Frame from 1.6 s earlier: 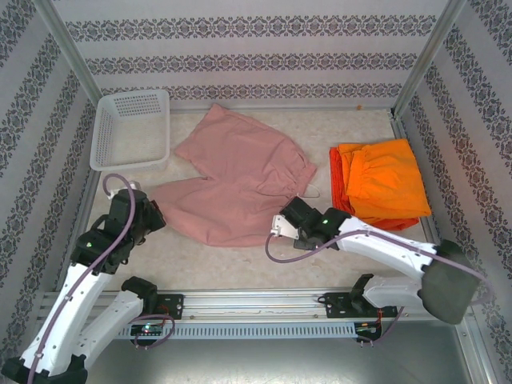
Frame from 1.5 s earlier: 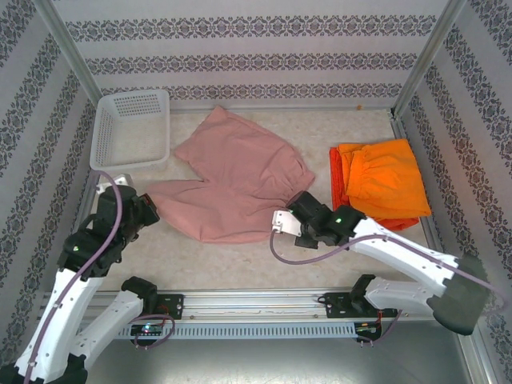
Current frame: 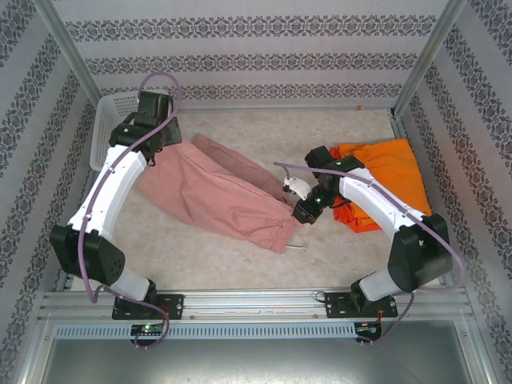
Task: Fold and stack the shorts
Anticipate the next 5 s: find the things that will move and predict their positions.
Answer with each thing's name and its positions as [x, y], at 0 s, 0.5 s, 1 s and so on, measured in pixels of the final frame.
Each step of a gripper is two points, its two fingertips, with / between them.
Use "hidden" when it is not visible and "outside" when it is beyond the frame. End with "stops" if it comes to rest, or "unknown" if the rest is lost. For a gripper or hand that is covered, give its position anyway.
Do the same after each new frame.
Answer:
pink shorts: [220, 192] [223, 193] [226, 194] [230, 194] [232, 194] [233, 194] [233, 196] [230, 197] [226, 197] stops
robot's left gripper: [165, 131]/[165, 131] [177, 125]/[181, 124] [159, 124]/[188, 115] [174, 182]/[196, 170] [180, 206]/[200, 192] [178, 211]/[198, 198] [176, 204]/[196, 190] [185, 200]/[203, 186] [181, 215]/[199, 200] [171, 198]/[189, 187] [273, 189]/[275, 189]
robot's right gripper: [297, 219]/[297, 219] [299, 213]/[304, 210] [284, 185]/[307, 177] [245, 225]/[268, 220] [254, 231]/[278, 224] [265, 228]/[287, 221] [260, 213]/[282, 207] [262, 233]/[285, 233] [267, 232]/[290, 233] [272, 210]/[295, 206] [318, 193]/[342, 198]

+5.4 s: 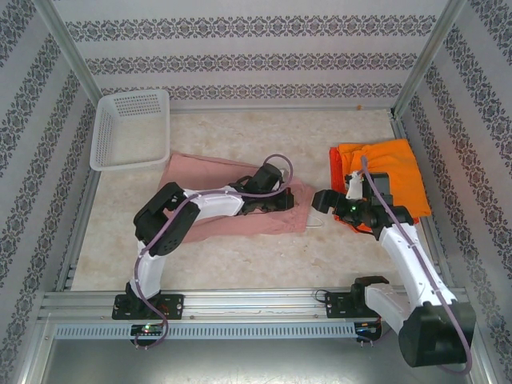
pink shorts: [225, 198] [222, 198] [218, 198] [216, 198] [219, 199] [254, 198] [285, 189] [273, 193] [260, 196] [256, 196] [254, 194]
robot's left gripper: [292, 202]/[293, 202] [277, 211]/[277, 211] [276, 212]/[276, 212] [276, 212]/[276, 212] [264, 204]/[267, 204] [214, 191]/[232, 189] [203, 203]/[223, 201] [221, 212]/[230, 211] [227, 226]/[229, 226] [229, 223]/[235, 222] [204, 209]/[222, 203]
robot's right gripper: [314, 201]/[333, 210] [298, 207]/[314, 215] [286, 207]/[299, 213] [285, 209]/[294, 213] [286, 206]/[286, 206] [322, 178]/[323, 178] [338, 148]/[338, 148] [307, 148]/[308, 148] [275, 156]/[276, 156] [238, 174]/[243, 173] [242, 144]/[262, 151]

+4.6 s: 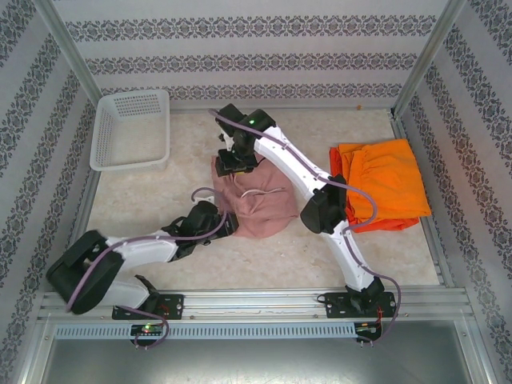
pink shorts: [255, 196] [254, 194] [253, 193] [253, 198] [253, 204] [254, 206] [254, 206] [254, 206] [254, 206] [266, 202] [302, 188]
robot's left gripper: [225, 222]/[235, 220] [202, 204]/[219, 197] [221, 196]/[235, 188] [221, 214]/[233, 205] [222, 198]/[234, 190] [225, 221]/[239, 212] [230, 202]/[246, 194] [228, 214]/[243, 207] [228, 214]/[243, 206] [221, 208]/[239, 201] [216, 211]/[235, 203]
robot's right gripper: [225, 174]/[238, 173] [246, 152]/[265, 159] [248, 189]/[266, 199] [249, 213]/[265, 223] [252, 206]/[268, 216] [261, 226]/[278, 236] [278, 200]/[300, 202] [281, 202]/[296, 203] [281, 204]/[290, 205] [291, 200]/[291, 200] [327, 171]/[327, 171]

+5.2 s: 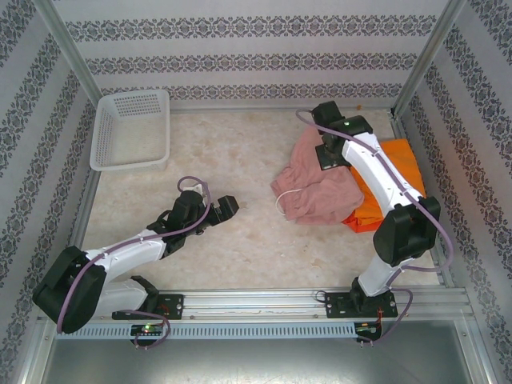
pink shorts: [319, 181] [342, 164] [364, 160] [371, 162] [371, 170] stops
robot's left gripper: [216, 211]/[236, 203] [216, 212]/[236, 203] [214, 212]/[234, 204] [210, 211]/[230, 202] [205, 214]/[225, 205] [204, 215]/[224, 206] [196, 214]/[217, 205] [150, 193]/[179, 187] [136, 196]/[165, 190] [141, 192]/[169, 187] [144, 181]/[172, 178]
robot's right gripper: [337, 161]/[337, 161] [354, 143]/[354, 143] [382, 140]/[383, 140] [403, 144]/[404, 144] [403, 143]/[435, 142] [343, 155]/[367, 167] [342, 177]/[361, 194] [345, 179]/[369, 187] [334, 180]/[361, 182] [330, 177]/[356, 177] [330, 175]/[356, 175]

